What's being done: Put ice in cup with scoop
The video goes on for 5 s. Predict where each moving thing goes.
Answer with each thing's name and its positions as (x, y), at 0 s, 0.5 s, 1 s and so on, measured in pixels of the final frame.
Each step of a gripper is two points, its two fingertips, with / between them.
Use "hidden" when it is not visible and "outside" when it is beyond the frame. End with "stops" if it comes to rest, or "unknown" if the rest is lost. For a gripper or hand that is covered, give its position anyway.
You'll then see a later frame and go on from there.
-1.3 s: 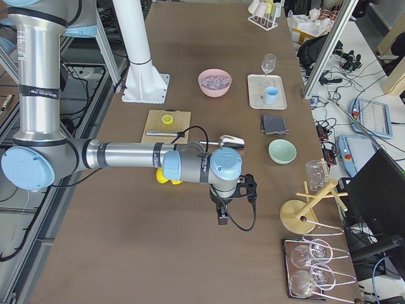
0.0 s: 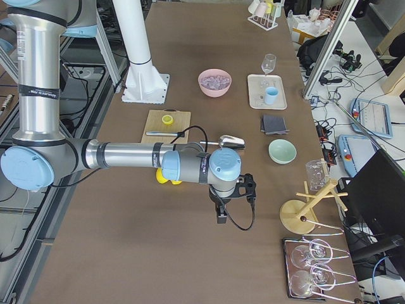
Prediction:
metal scoop: (228, 143) (228, 143) (228, 143) (228, 143) (228, 143) (228, 143) (227, 142) (227, 141) (228, 134) (228, 121) (228, 108)
robot's left gripper: outside/(223, 1) (223, 3)/(223, 8) (228, 17)/(225, 21) (228, 36)/(222, 39) (224, 42)/(217, 44) (219, 51)/(209, 51) (216, 54)/(205, 53) (215, 60)/(203, 59) (214, 71)/(202, 69) (219, 75)/(206, 75) (221, 79)/(208, 79)
robot's right gripper: (218, 195)/(220, 218) (224, 179)/(225, 201) (233, 145)/(234, 163) (224, 129)/(223, 144) (216, 131)/(215, 146) (209, 135)/(209, 149) (206, 138)/(207, 150) (205, 143)/(205, 146) (206, 135)/(206, 138) (207, 123)/(208, 126) (210, 115)/(213, 118)

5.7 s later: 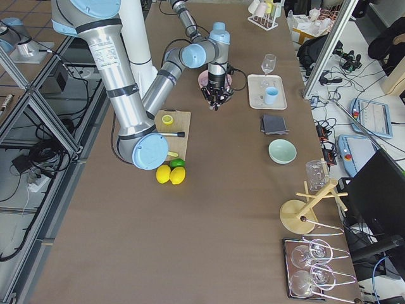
metal scoop: (223, 94) (219, 90) (218, 86) (218, 82) (218, 82) (217, 82) (216, 83) (214, 83) (215, 83) stops
robot's right gripper: (212, 109)/(215, 110) (215, 107)/(219, 107) (219, 97)/(223, 98) (219, 91)/(223, 92) (219, 90)/(223, 90) (218, 90)/(222, 90) (216, 89)/(220, 89) stops

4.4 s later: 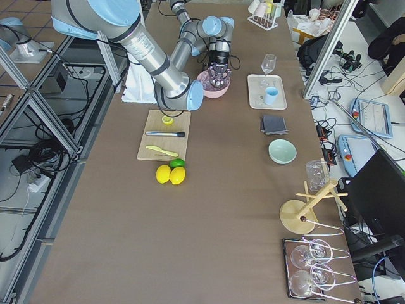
metal scoop: (216, 82) (218, 81) (219, 81) (221, 80) (221, 77) (223, 74) (224, 70) (227, 71) (230, 75) (234, 79) (244, 83)
pink bowl: (213, 84) (215, 84) (218, 84) (220, 85) stops
robot's left gripper: (221, 81)/(207, 81) (221, 81)/(207, 81) (221, 81)/(207, 81) (221, 82)/(207, 81) (222, 81)/(209, 81) (223, 81)/(209, 81) (223, 81)/(210, 80) (225, 78)/(212, 78) (226, 66)/(213, 66) (229, 54)/(216, 55) (237, 40)/(225, 41)
robot's right gripper: (215, 88)/(218, 88) (214, 89)/(217, 89) (214, 89)/(217, 89) (214, 90)/(217, 91) (213, 91)/(216, 92) (210, 94)/(213, 94) (208, 91)/(212, 92) (216, 81)/(219, 82) (216, 81)/(219, 82) (216, 90)/(218, 92) (225, 92)/(228, 95)

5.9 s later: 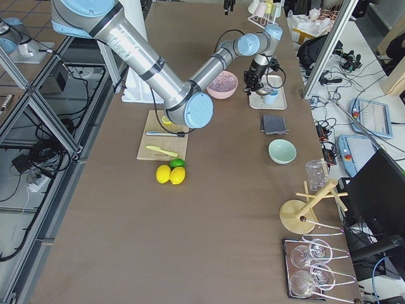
metal scoop: (264, 89) (263, 89) (262, 89) (261, 88) (260, 87) (258, 93) (256, 108) (254, 123) (248, 139) (237, 151) (230, 157)
robot's left gripper: (230, 12)/(226, 16) (224, 1)/(221, 5) outside/(221, 2) outside/(220, 1) stops
robot's right gripper: (246, 93)/(248, 95) (246, 92)/(248, 94) (244, 90)/(246, 92) (244, 89)/(246, 91) (244, 87)/(246, 90) (245, 88)/(247, 90) (244, 97)/(246, 100) (234, 121)/(236, 124) (223, 142)/(224, 146) (213, 150)/(213, 153) (205, 154)/(205, 157)

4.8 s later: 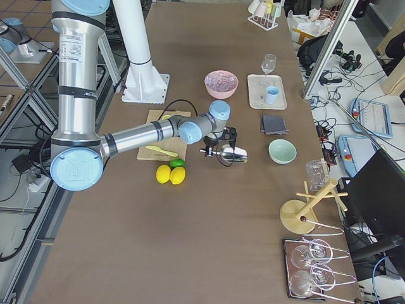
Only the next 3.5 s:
metal scoop: (230, 154) (229, 161) stops
robot's right gripper: (207, 152)/(207, 156) (204, 160)/(204, 163) (204, 162)/(204, 167) (205, 157)/(205, 170) (217, 152)/(218, 167) (226, 157)/(230, 174) (224, 186)/(227, 208) (218, 200)/(216, 224)

